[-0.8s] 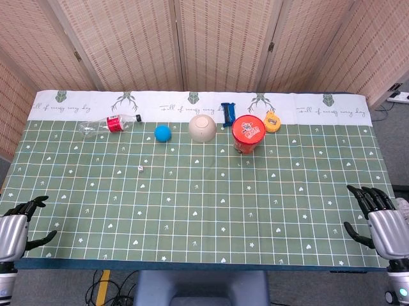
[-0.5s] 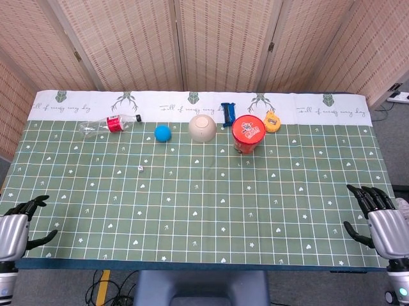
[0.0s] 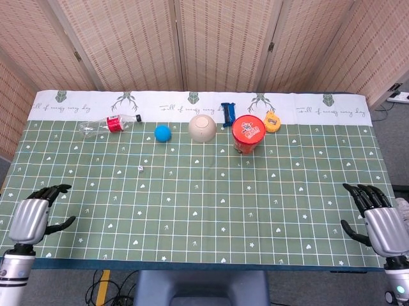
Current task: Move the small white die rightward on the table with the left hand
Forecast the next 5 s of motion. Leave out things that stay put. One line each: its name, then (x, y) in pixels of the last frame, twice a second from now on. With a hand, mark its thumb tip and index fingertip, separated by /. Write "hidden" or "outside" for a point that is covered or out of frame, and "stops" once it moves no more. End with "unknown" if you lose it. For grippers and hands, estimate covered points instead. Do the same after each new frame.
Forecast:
small white die: (141, 168) (141, 168) (141, 168) (141, 168) (141, 168) (141, 168) (142, 168) (149, 169) (169, 171) (197, 174) (208, 175)
left hand: (75, 217)/(71, 186) (115, 187)/(118, 164) (128, 179)/(132, 159) (136, 174)/(138, 161) (140, 172)/(141, 163) (141, 171)/(142, 164) (142, 171)/(143, 165) (150, 172)/(151, 165) (156, 173)/(157, 154) (140, 172)/(140, 135) (120, 171)/(116, 136)
right hand: (343, 221)/(344, 184) (343, 223)/(345, 186) (347, 222)/(349, 185) (348, 221)/(350, 183) (349, 221)/(351, 183) stops

